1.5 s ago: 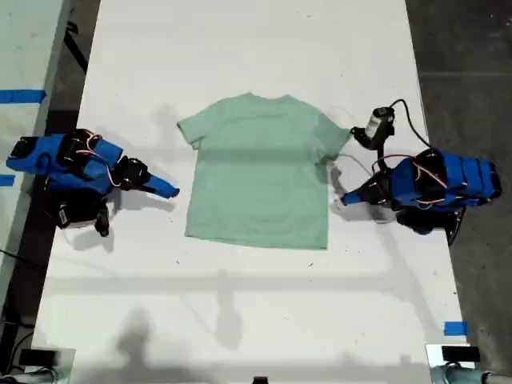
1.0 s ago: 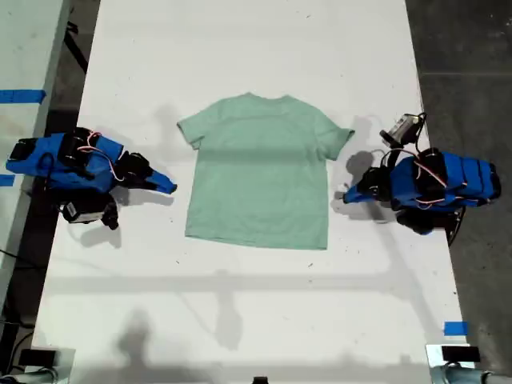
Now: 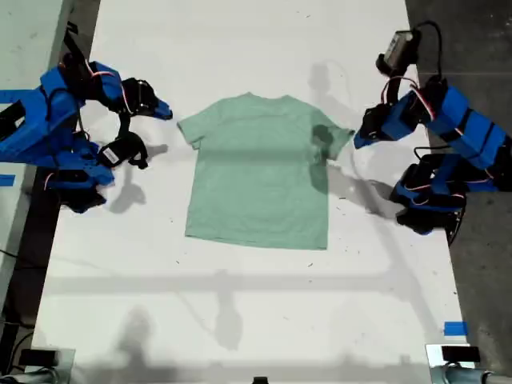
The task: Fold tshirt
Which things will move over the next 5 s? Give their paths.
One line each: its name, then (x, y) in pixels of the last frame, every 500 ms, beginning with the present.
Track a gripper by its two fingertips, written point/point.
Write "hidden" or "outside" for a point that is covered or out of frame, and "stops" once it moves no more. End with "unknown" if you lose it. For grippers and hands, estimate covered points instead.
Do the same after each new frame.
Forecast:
robot's left gripper: (166, 113)/(167, 113) (168, 100)/(170, 99) (172, 101)/(174, 101) (173, 103)/(175, 102) (173, 104)/(175, 104) (173, 104)/(175, 104) (173, 105)/(183, 104) (189, 99)/(208, 99) (198, 116)/(218, 118) (195, 102)/(196, 102) (241, 100)/(242, 100)
robot's right gripper: (360, 141)/(360, 141) (364, 118)/(341, 121) (357, 122)/(334, 126) (360, 129)/(356, 130) (355, 117)/(355, 117) (295, 123)/(294, 123) (300, 129)/(274, 136) (334, 126)/(313, 132) (351, 132)/(332, 137) (357, 138)/(339, 143) (361, 141)/(343, 144)

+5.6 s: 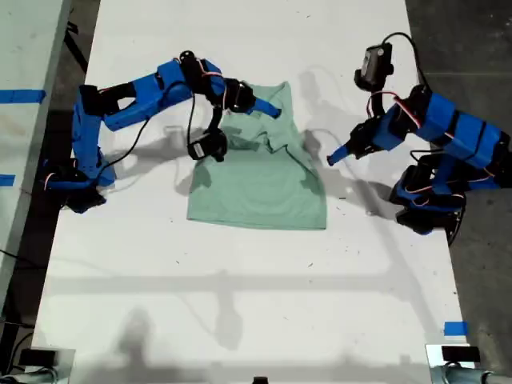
green t-shirt: (258, 161) (258, 161) (258, 161) (263, 161) (270, 162) (264, 163) (262, 163) (256, 164) (246, 166) (248, 166) (250, 166)
robot's left gripper: (257, 108)/(277, 111) (203, 146)/(224, 148) (200, 178)/(220, 180) (199, 179)/(220, 181) (199, 180)/(219, 182) (197, 182)/(218, 183) (184, 187)/(205, 188) (192, 189)/(213, 192) (201, 184)/(201, 184) (212, 182)/(213, 182) (229, 186)/(251, 190)
robot's right gripper: (357, 154)/(338, 158) (351, 175)/(331, 182) (342, 191)/(324, 196) (332, 193)/(329, 194) (339, 189)/(339, 189) (284, 208)/(268, 213) (310, 190)/(290, 198) (324, 186)/(305, 194) (327, 190)/(308, 198) (330, 189)/(311, 197) (332, 190)/(313, 197)

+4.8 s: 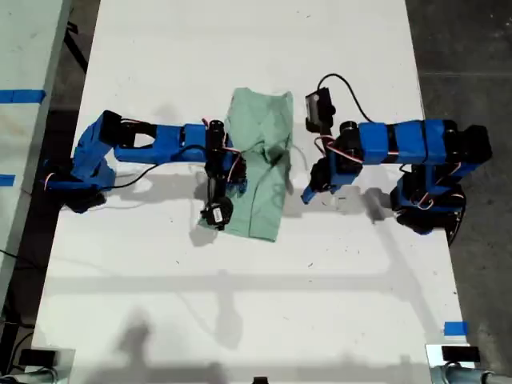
green t-shirt: (250, 166) (250, 166) (250, 166) (250, 166) (251, 166) (251, 166) (250, 166) (254, 184) (258, 193) (261, 177) (263, 162)
robot's left gripper: (233, 187)/(238, 188) (210, 169)/(233, 173) (182, 189)/(204, 189) (187, 198)/(208, 199) (184, 206)/(204, 208) (194, 218)/(215, 224) (199, 217)/(202, 218) (207, 228)/(208, 228) (211, 257)/(211, 257) (240, 166)/(241, 167) (234, 103)/(248, 104)
robot's right gripper: (332, 190)/(313, 197) (332, 189)/(313, 195) (308, 199)/(286, 204) (288, 219)/(265, 223) (284, 229)/(268, 233) (283, 230)/(269, 233) (283, 231)/(272, 234) (284, 239)/(283, 240) (297, 264)/(296, 264) (286, 188)/(285, 189) (304, 127)/(284, 131)

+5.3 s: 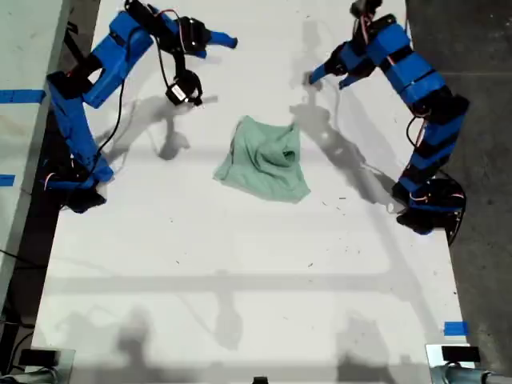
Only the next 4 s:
robot's left gripper: (211, 52)/(233, 46) (202, 83)/(211, 83) (179, 185)/(181, 185) (180, 195)/(181, 195) (175, 180)/(175, 180) (174, 179)/(174, 179) (174, 178)/(174, 178) (174, 178)/(174, 177) (172, 188)/(173, 188)
robot's right gripper: (342, 82)/(321, 78) (363, 115)/(345, 113) (358, 201)/(356, 202) (328, 191)/(328, 191) (281, 172)/(281, 172) (287, 166)/(287, 166) (305, 85)/(305, 85) (340, 111)/(340, 111) (354, 189)/(353, 189)

